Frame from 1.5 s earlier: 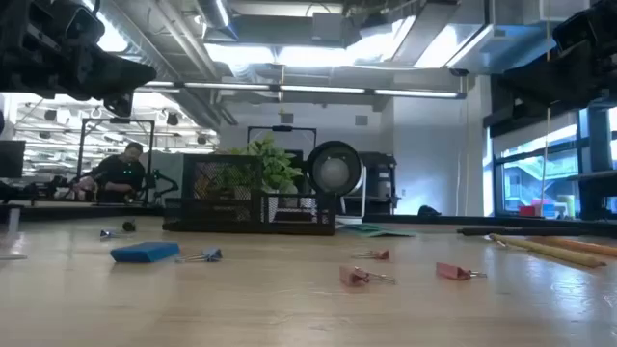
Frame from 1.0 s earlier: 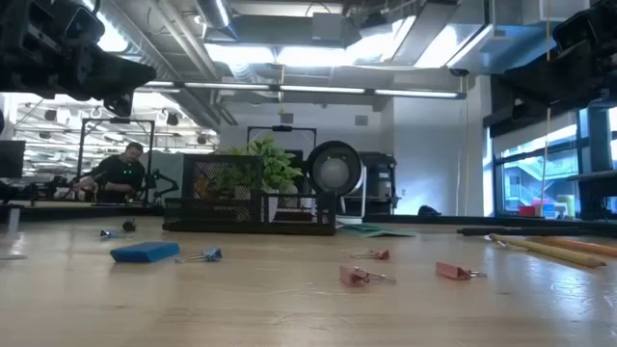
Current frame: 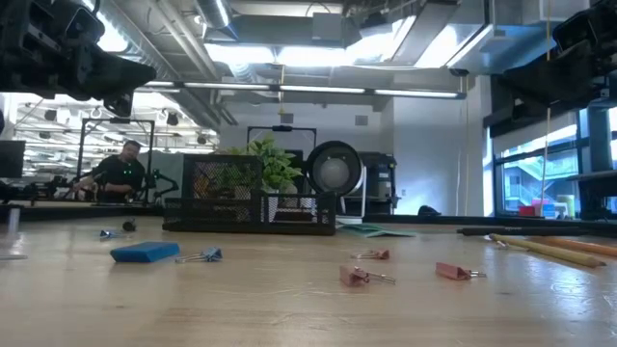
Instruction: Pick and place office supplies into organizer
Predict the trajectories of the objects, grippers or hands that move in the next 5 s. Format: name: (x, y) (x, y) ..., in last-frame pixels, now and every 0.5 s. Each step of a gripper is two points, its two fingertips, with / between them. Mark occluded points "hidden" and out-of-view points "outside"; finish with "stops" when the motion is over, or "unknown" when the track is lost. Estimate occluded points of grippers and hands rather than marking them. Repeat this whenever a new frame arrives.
robot's right gripper: (503, 78)/(496, 82) (503, 78)/(496, 82) (503, 78)/(496, 82) (503, 68)/(496, 75) (496, 67)/(491, 75) (490, 67)/(478, 92) (499, 5)/(482, 37) (428, 4)/(424, 29) (355, 62)/(364, 81) (359, 164)/(366, 165) (364, 225)/(365, 215)

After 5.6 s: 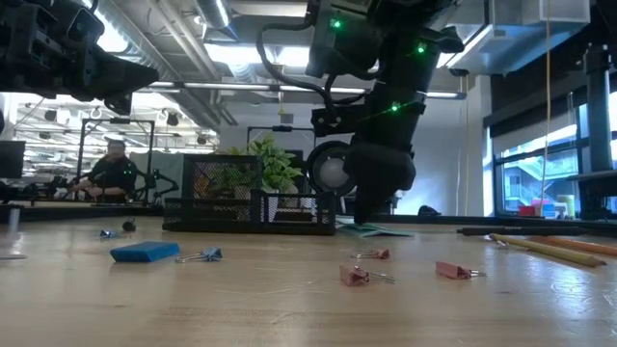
green sticky note pad: (371, 229) (371, 229) (371, 229) (370, 228) (379, 229) (388, 230) (403, 234) (418, 242) (420, 244) (405, 243) (392, 243)
robot's left gripper: (157, 75)/(157, 75) (157, 76)/(157, 76) (157, 75)/(157, 75) (157, 75)/(157, 75) (157, 76)/(157, 76) (157, 75)/(157, 75) (157, 76)/(157, 76) (156, 75)/(156, 75) (137, 65)/(135, 63) (183, 73)/(171, 60) (251, 125)/(238, 118)
robot's right gripper: (357, 223)/(361, 212) (355, 230)/(358, 218) (359, 233)/(362, 224) (359, 240)/(361, 232) (362, 237)/(362, 236) (367, 239)/(367, 238) (390, 254)/(390, 254) (417, 258)/(416, 258) (431, 262)/(429, 262) (430, 261)/(429, 261) (441, 269)/(439, 269)

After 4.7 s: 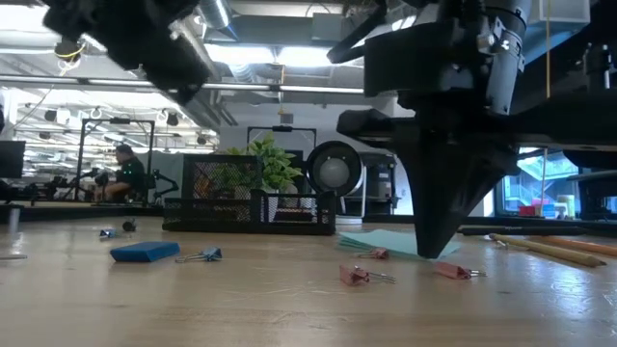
green sticky note pad: (398, 243) (388, 243) (383, 243) (382, 243) (381, 244) (381, 245) (386, 245) (390, 245) (394, 245) stops
robot's left gripper: (207, 77)/(194, 64) (275, 170)/(265, 169) (325, 214)/(320, 215) (331, 229)/(329, 230) (331, 229)/(329, 230) (331, 229)/(329, 230) (334, 225)/(332, 226) (331, 247)/(329, 249) (335, 249)/(335, 252) stops
robot's right gripper: (438, 267)/(437, 266) (441, 270)/(439, 269) (427, 268)/(425, 267) (421, 266)/(419, 266) (420, 265)/(418, 264) (432, 262)/(392, 248) (434, 211)/(395, 205) (441, 97)/(411, 109) (468, 125)/(440, 139) (405, 187)/(406, 203) (403, 199)/(413, 217)

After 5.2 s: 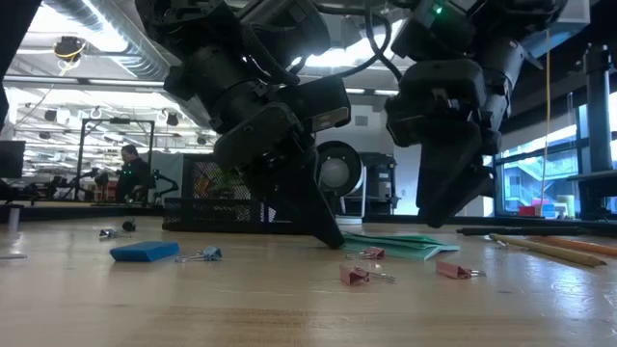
green sticky note pad: (397, 245) (397, 245) (400, 245) (399, 222) (393, 226) (395, 228) (415, 240) (436, 252) stops
small pink binder clip: (368, 254) (368, 254) (368, 254) (368, 254) (368, 254) (363, 253) (338, 253) (313, 252) (308, 252) stops
robot's left gripper: (335, 251)/(334, 253) (336, 251)/(335, 253) (345, 245)/(345, 247) (349, 242)/(350, 244) (350, 240)/(350, 242) (351, 239)/(352, 240) (354, 236)/(356, 237) (354, 235)/(356, 236) (333, 219)/(332, 218) (377, 118)/(376, 110) (395, 126)/(398, 122)
robot's right gripper: (418, 208)/(429, 226) (421, 236)/(433, 252) (412, 229)/(424, 248) (394, 212)/(407, 237) (394, 226)/(407, 251) (391, 224)/(404, 250) (384, 214)/(397, 243) (380, 188)/(390, 224) (402, 220)/(410, 248) stops

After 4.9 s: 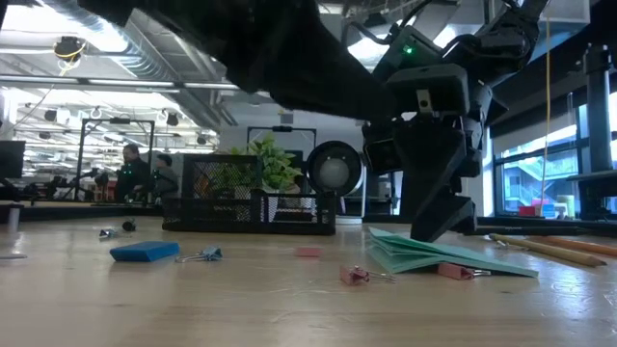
green sticky note pad: (440, 254) (440, 254) (437, 251) (437, 236) (440, 232) (444, 226) (446, 221) (453, 207) (399, 121) (346, 98) (313, 110)
pink binder clip: (461, 271) (461, 271) (452, 270) (440, 269) stops
robot's left gripper: (391, 115)/(393, 110) (449, 179)/(458, 190) (402, 242)/(405, 260) (403, 234)/(409, 248) (404, 239)/(411, 252) (404, 238)/(411, 251) (403, 238)/(411, 251) (389, 249)/(393, 261) (334, 121)/(332, 119) (266, 59)/(261, 50) (232, 73)/(228, 68)
robot's right gripper: (402, 222)/(411, 249) (403, 223)/(415, 250) (406, 223)/(417, 251) (419, 219)/(429, 250) (416, 215)/(423, 246) (422, 206)/(442, 241) (428, 217)/(435, 230) (435, 209)/(437, 214) (372, 93)/(372, 97) (336, 82)/(336, 85) (309, 99)/(310, 101)

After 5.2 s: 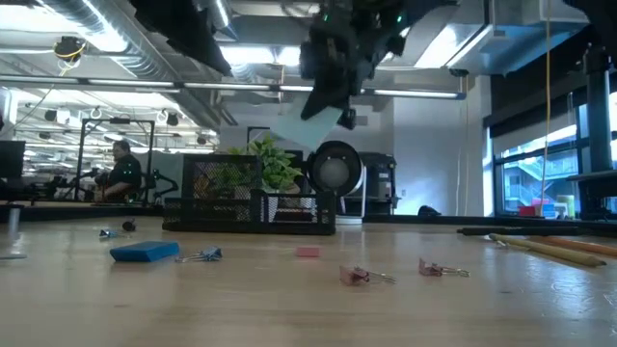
green sticky note pad: (306, 122) (306, 159) (320, 137) (317, 132) (309, 155) (301, 178) (298, 188) (297, 193) (295, 198) (294, 200) (293, 217)
robot's right gripper: (303, 119)/(304, 120) (303, 154)/(303, 156) (315, 118)/(315, 119) (312, 134)/(312, 135) (304, 154)/(304, 155) (296, 173)/(295, 174) (294, 174)/(294, 177) (296, 175)/(295, 180) (299, 175)/(298, 183) (313, 175)/(311, 184) (316, 172)/(312, 177)

